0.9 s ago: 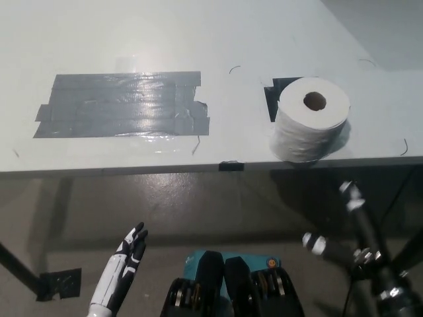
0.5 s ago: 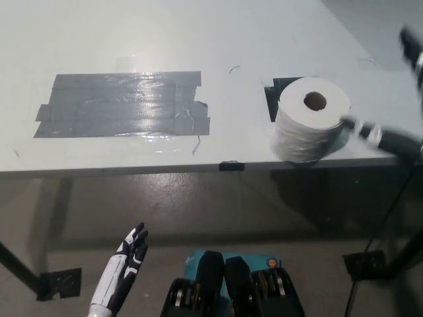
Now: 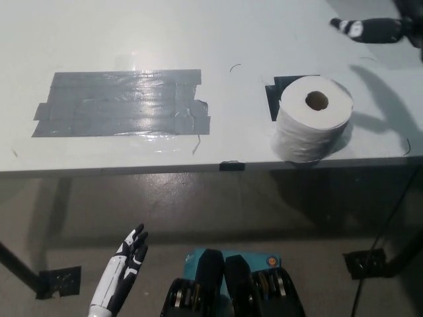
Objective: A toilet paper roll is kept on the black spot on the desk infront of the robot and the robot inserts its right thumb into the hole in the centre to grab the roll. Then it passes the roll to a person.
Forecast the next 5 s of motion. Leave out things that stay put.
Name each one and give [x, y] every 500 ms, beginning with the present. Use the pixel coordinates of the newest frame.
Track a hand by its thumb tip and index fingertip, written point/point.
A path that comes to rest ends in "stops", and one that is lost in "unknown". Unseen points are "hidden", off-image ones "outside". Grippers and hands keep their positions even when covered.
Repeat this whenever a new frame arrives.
left robot hand: [146, 244]/[142, 224] [145, 243]/[143, 223] [150, 238]/[145, 216] [151, 238]/[147, 216] [152, 236]/[147, 213] [154, 233]/[148, 211] [157, 229]/[151, 206] [159, 228]/[153, 203] [162, 220]/[157, 195] [164, 217]/[159, 191] [167, 215]/[160, 189]
right robot hand: [330, 22]/[383, 0] [308, 92]/[305, 38] [313, 90]/[299, 46] [326, 98]/[307, 67] [325, 95]/[308, 62] [323, 98]/[311, 61] [325, 106]/[317, 69] [323, 107]/[319, 71] [316, 107]/[308, 73] [317, 106]/[313, 76] [322, 99]/[325, 72]

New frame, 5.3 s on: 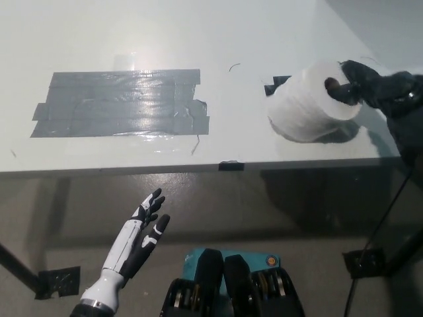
white toilet paper roll: [315, 102] [328, 94] [344, 74] [345, 53] [336, 14] [284, 35] [268, 52] [254, 39] [230, 44] hidden hidden
left robot hand: [168, 215]/[160, 188] [167, 211]/[161, 185] [164, 207]/[161, 183] [162, 197]/[161, 173] [163, 182]/[162, 158] [166, 180]/[163, 155] [171, 181]/[164, 153] [175, 178]/[165, 150] [176, 177]/[165, 149] [176, 176]/[165, 148] [166, 191]/[162, 168]
right robot hand: [329, 90]/[340, 64] [354, 101]/[359, 86] [359, 98]/[362, 84] [359, 80]/[359, 65] [352, 39]/[354, 20] [302, 53]/[321, 31] [283, 60]/[312, 40] [269, 48]/[295, 15] [257, 63]/[268, 24] [275, 57]/[304, 4] [287, 163]/[312, 96]
human hand: outside outside outside outside [220, 70]/[235, 116] [201, 73]/[224, 126] [204, 33]/[222, 93] [209, 8]/[218, 70] [199, 7]/[202, 73] outside outside

